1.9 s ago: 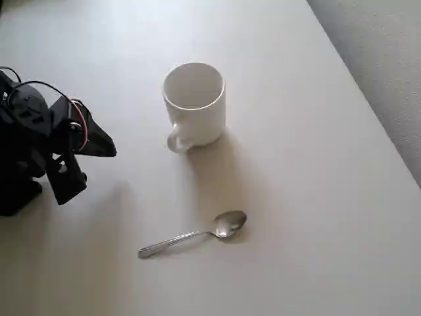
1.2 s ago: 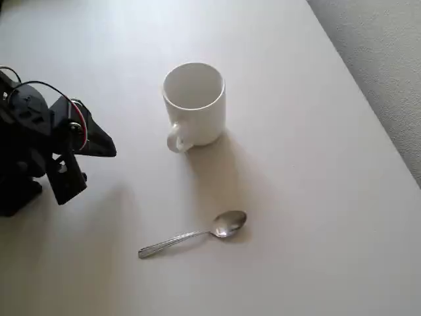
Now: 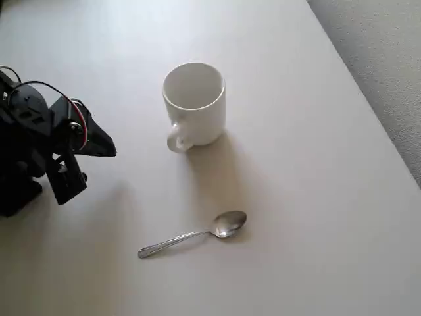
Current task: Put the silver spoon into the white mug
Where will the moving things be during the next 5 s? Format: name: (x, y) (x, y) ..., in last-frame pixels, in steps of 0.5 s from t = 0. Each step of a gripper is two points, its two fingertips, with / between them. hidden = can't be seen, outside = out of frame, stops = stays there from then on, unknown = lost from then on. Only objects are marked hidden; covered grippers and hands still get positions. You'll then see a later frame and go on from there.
gripper: (117, 156)/(117, 156) (117, 156)/(117, 156) (118, 156)/(118, 156) (133, 143)/(151, 136) (181, 197)/(206, 224) (188, 227)/(209, 261) (188, 229)/(209, 263) (193, 232)/(201, 245) (196, 234)/(198, 236) (200, 238)/(200, 239) (204, 231)/(204, 232)

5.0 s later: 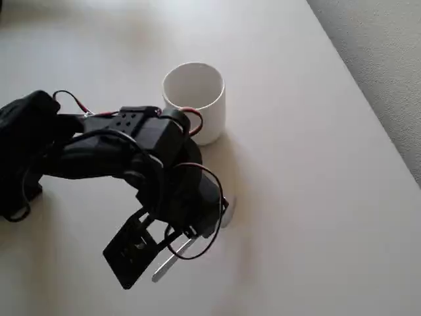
silver spoon: (198, 236) (196, 230) (189, 177) (176, 122) (165, 89) (170, 95) (178, 109) (184, 112) (187, 114) stops
gripper: (204, 231)/(204, 232) (201, 221)/(202, 222) (198, 174)/(198, 174) (180, 106)/(181, 106) (166, 79)/(167, 79) (174, 87)/(174, 87) (182, 103)/(183, 103) (174, 100)/(210, 102) (142, 64)/(142, 64) (115, 120)/(115, 120) (111, 155)/(111, 155)

